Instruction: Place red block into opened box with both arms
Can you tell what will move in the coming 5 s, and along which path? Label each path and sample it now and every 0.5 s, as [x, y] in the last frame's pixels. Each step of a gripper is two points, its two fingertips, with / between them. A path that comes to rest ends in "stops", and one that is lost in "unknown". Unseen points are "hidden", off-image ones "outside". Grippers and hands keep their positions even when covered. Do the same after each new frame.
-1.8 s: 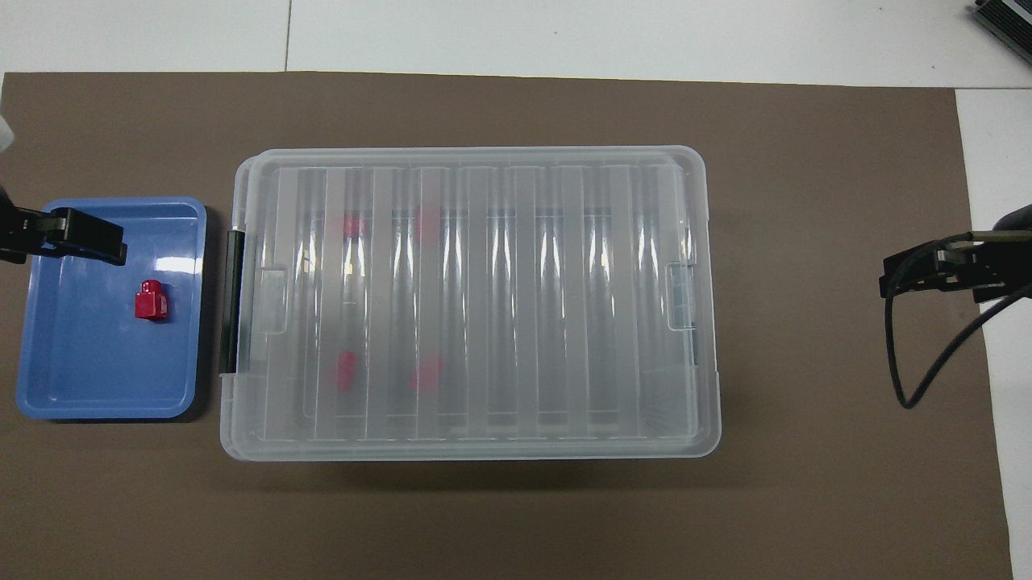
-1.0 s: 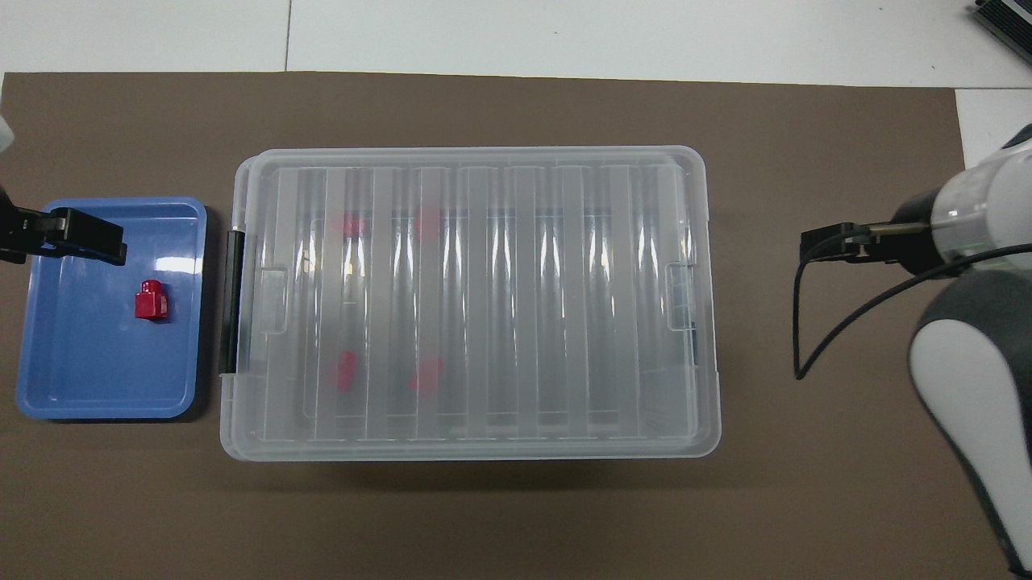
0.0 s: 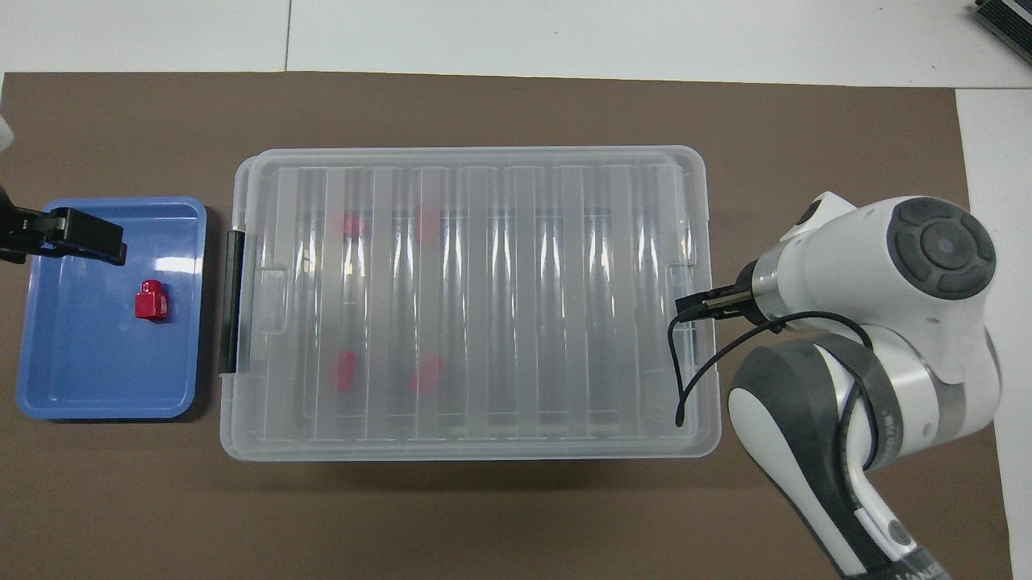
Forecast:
clear plastic box lid: [471, 303] [483, 302] [499, 301] [531, 301] [558, 301] [587, 301] [613, 301] [640, 301] [655, 301] stops
robot's left gripper: [114, 252]/[19, 252] [114, 252]/[19, 252] [114, 252]/[19, 252] [114, 252]/[19, 252] [114, 252]/[19, 252] [114, 252]/[19, 252] [114, 252]/[19, 252] [114, 252]/[19, 252] [109, 252]/[14, 252] [75, 250]/outside [62, 257]/outside
robot's right gripper: [758, 299]/[692, 310] [759, 301]/[695, 313] [783, 291]/[718, 302] [812, 286]/[746, 295] [841, 288]/[773, 294] [871, 290]/[802, 295] [896, 292]/[826, 296] [926, 294]/[853, 298] [943, 299]/[870, 302] [958, 289]/[881, 291] [1022, 298]/[936, 290]

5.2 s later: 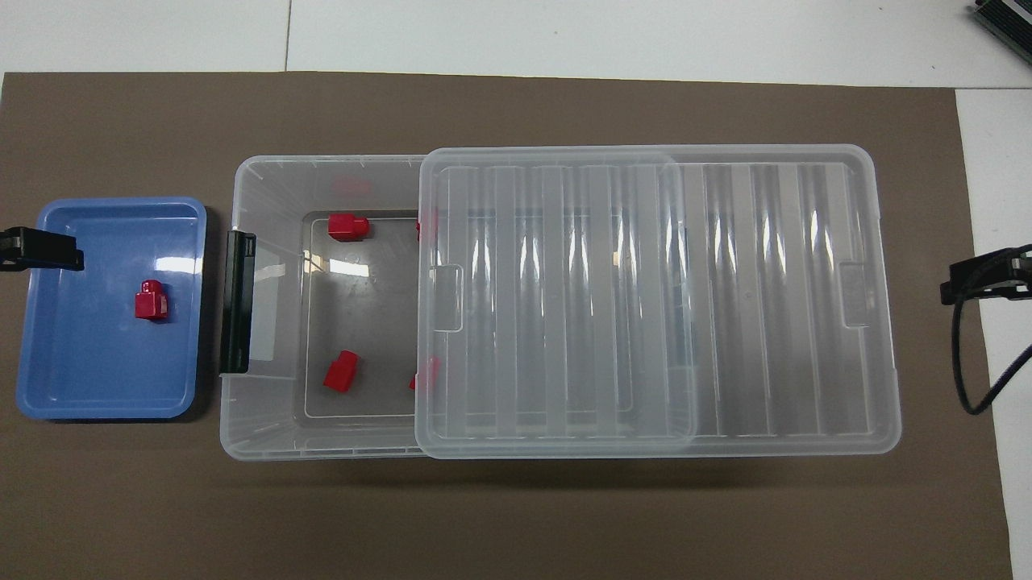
robot's left gripper: [70, 258]/outside [66, 292]/outside [109, 298]/[40, 305] [135, 291]/[68, 297] [152, 288]/[89, 294] [159, 289]/[98, 296] [161, 290]/[101, 296] [162, 291]/[102, 297] [168, 296]/[113, 302] [157, 297]/[136, 300] [159, 289]/[138, 291]
robot's right gripper: outside/[950, 294] [1024, 298]/[936, 291] [1023, 297]/[935, 290] [1023, 297]/[935, 290] [1023, 297]/[934, 290] [1021, 298]/[933, 289] [1012, 296]/[924, 289] stops

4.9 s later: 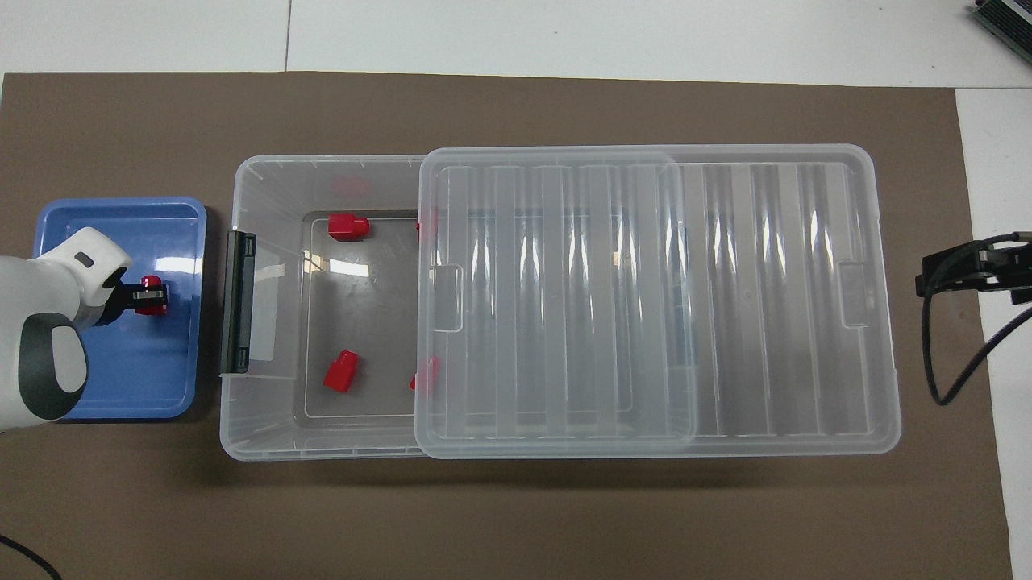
red block: [150, 296] [138, 271] [169, 259] [248, 262] [306, 275] [344, 290] [363, 300] [372, 301] stops
robot's left gripper: [159, 294]/[137, 296] [141, 270]/[117, 272] [186, 251]/[159, 256] [262, 252]/[236, 261] [340, 263]/[316, 270] [353, 282]/[331, 289] [372, 294]/[351, 299] [378, 295]/[358, 301] [380, 293]/[361, 298] [395, 290]/[342, 304] [391, 282]/[335, 297]

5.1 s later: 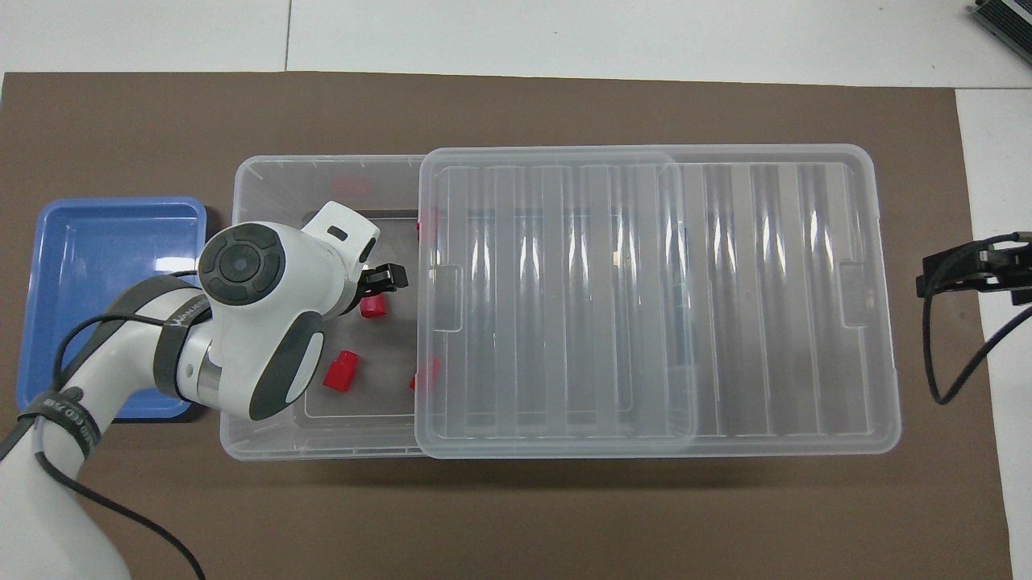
clear plastic box lid: [655, 301] [655, 301] [655, 301] [655, 301] [655, 301] [654, 301] [638, 301] [599, 302] [553, 303] [515, 303] [496, 303]
robot's left gripper: [387, 281]/[330, 296] [330, 284]/[259, 300] [155, 293]/[72, 298] [51, 309]/outside [79, 304]/outside [126, 298]/[46, 282] [139, 279]/[59, 271] [158, 269]/[77, 262] [140, 268]/[59, 258] [133, 270]/[53, 255] [125, 270]/[44, 256]
robot's right gripper: [1013, 295]/[924, 288] [1013, 295]/[925, 288] [1023, 264]/[944, 264] [962, 252]/[946, 253] [910, 248]/[909, 249] [887, 246]/[886, 246] [860, 242]/[860, 242] [829, 241]/[829, 241] [783, 243]/[783, 243] [744, 248]/[744, 248] [729, 251]/[728, 251]

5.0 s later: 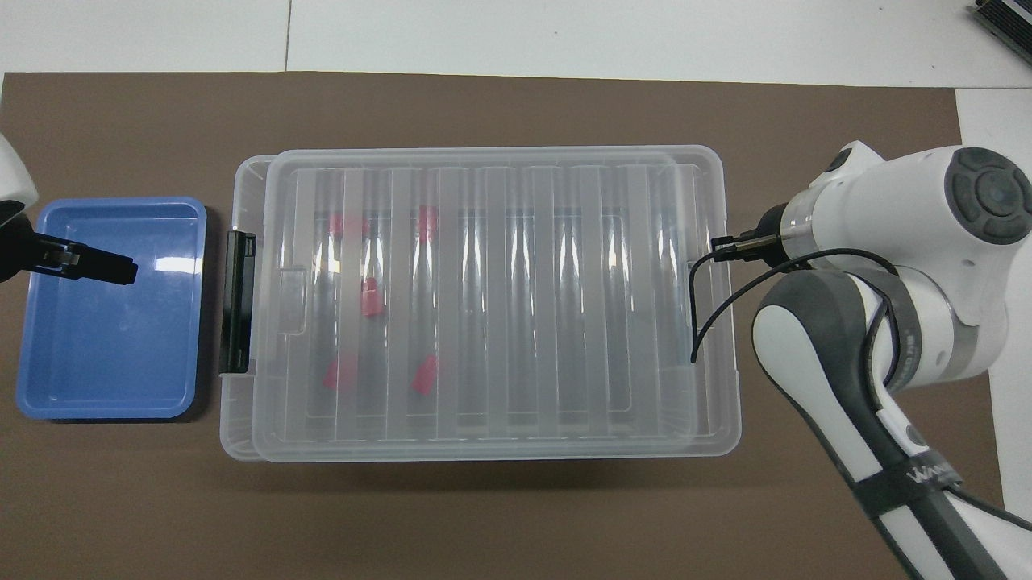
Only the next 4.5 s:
clear plastic box lid: [495, 303] [486, 303] [474, 303] stops
robot's left gripper: [125, 270]/[44, 256] [125, 270]/[44, 256] [123, 270]/[41, 256] [97, 276]/[10, 259] [80, 272]/outside stops
robot's right gripper: [727, 252]/[727, 252] [722, 252]/[721, 252] [711, 255]/[710, 255] [707, 255]/[706, 255] [704, 256]/[704, 256] [714, 252]/[714, 252] [814, 254]/[813, 255] [932, 286]/[884, 286] [977, 295]/[890, 295] [1022, 300]/[931, 300]

